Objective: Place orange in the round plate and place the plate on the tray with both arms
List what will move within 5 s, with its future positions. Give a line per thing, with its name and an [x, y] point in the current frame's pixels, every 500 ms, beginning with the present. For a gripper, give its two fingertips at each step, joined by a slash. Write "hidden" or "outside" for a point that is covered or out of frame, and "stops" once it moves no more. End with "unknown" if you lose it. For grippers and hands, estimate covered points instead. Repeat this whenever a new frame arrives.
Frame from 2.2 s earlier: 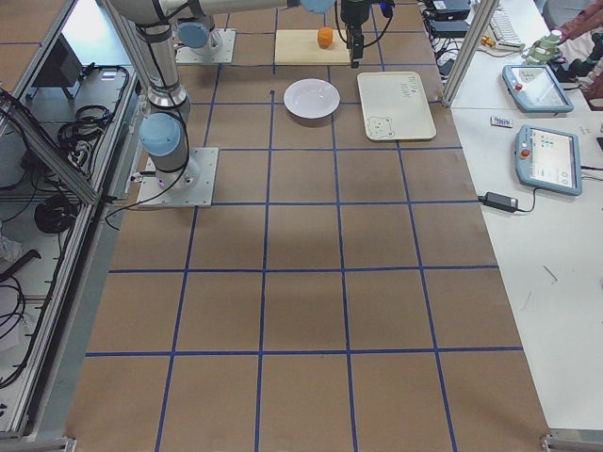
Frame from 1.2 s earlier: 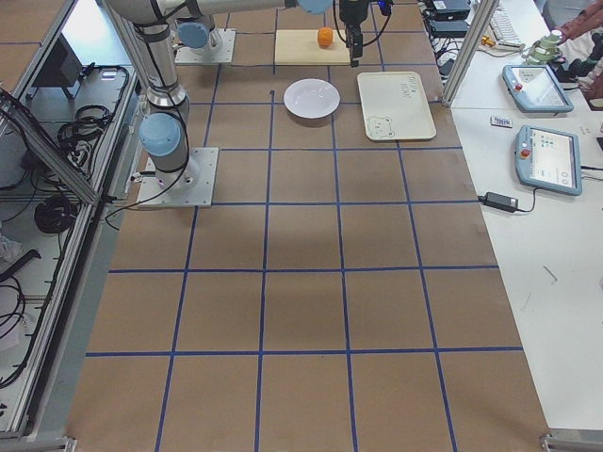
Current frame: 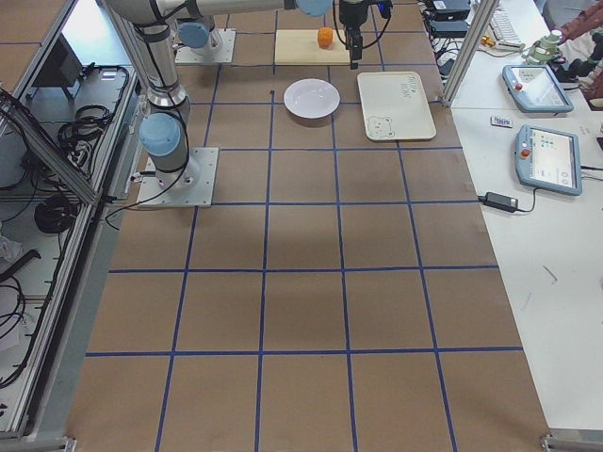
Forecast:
orange: [325, 37] [325, 37] [325, 37] [326, 36] [328, 34] [327, 53] [323, 76] [308, 93] [307, 97] hidden hidden
left gripper: outside outside [322, 37]/[326, 32] [323, 38]/[327, 32] [326, 39]/[329, 31] [326, 59]/[326, 50] [324, 80]/[320, 72] [314, 96]/[306, 88] [327, 67]/[318, 57] outside outside
right gripper: [354, 69]/[352, 61] [354, 69]/[352, 61] [354, 69]/[352, 61] [354, 70]/[352, 62] [354, 71]/[352, 64] [353, 73]/[351, 65] [352, 75]/[351, 67] [352, 75]/[351, 68] [350, 79]/[349, 72] [340, 91]/[340, 83] [327, 105]/[326, 97]

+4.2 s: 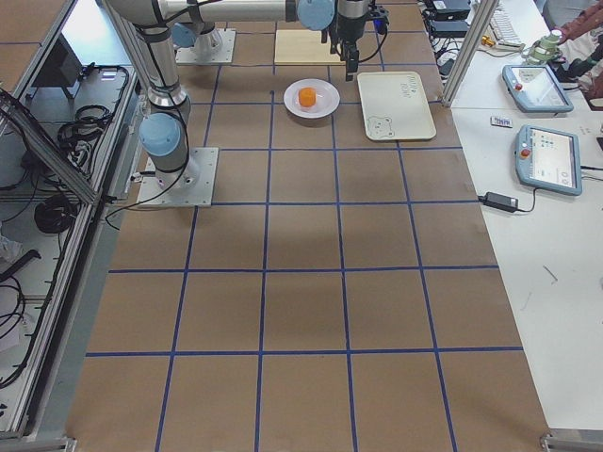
white round plate: [312, 98] [312, 98] [312, 98] [312, 98] [312, 98] [312, 98] [312, 98] [312, 97] [318, 95] [331, 88] [361, 82]
right gripper: [350, 81]/[349, 73] [336, 95]/[335, 87] [322, 109]/[322, 101] [309, 124]/[309, 115] [307, 126]/[307, 118] [305, 128]/[306, 121] [305, 125]/[306, 119] [304, 122]/[305, 118] [309, 117]/[310, 113] [321, 108]/[322, 105] [351, 106]/[352, 102]

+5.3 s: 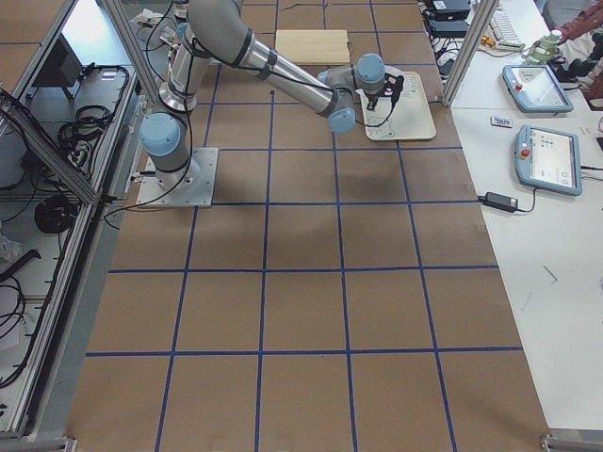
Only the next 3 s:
white round plate: [381, 83] [391, 93] [401, 102] stops
right gripper: [371, 107]/[372, 104] [382, 116]/[383, 112] [392, 125]/[393, 120] [394, 134]/[395, 127] [384, 123]/[384, 114] [357, 81]/[356, 73] [349, 78]/[348, 71]

